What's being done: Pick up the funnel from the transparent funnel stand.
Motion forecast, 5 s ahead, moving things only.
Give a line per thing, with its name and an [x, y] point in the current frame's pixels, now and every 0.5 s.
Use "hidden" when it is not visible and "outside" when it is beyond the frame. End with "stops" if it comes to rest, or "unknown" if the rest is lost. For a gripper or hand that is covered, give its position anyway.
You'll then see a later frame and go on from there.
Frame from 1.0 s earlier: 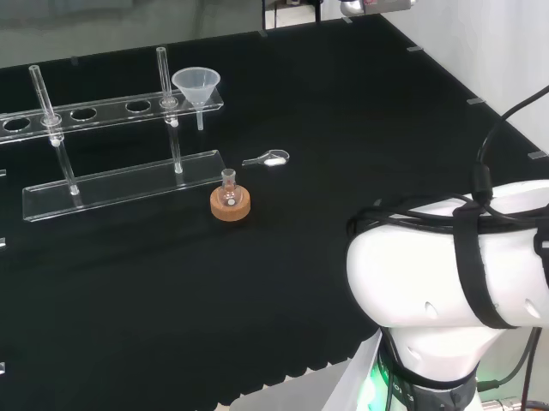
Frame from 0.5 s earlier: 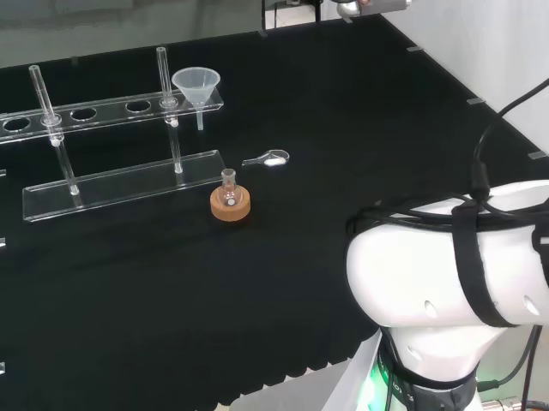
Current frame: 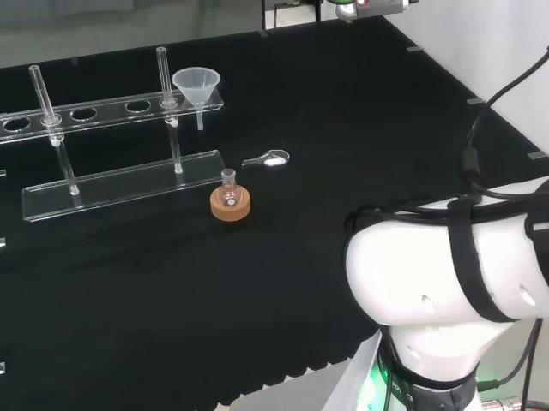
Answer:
robot's hand: outside outside outside outside [213, 8] [199, 19] [191, 49] [189, 60] [182, 67] [185, 76] [191, 85]

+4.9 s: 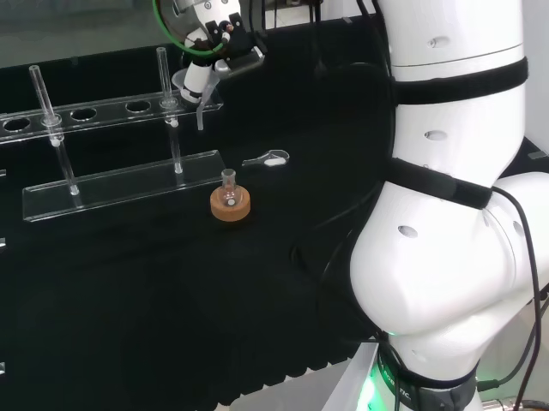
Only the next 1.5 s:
translucent plastic funnel: [197, 89] [197, 89] [196, 87] [194, 74]
robot's hand: [190, 83] [201, 84] [205, 86] [199, 76]

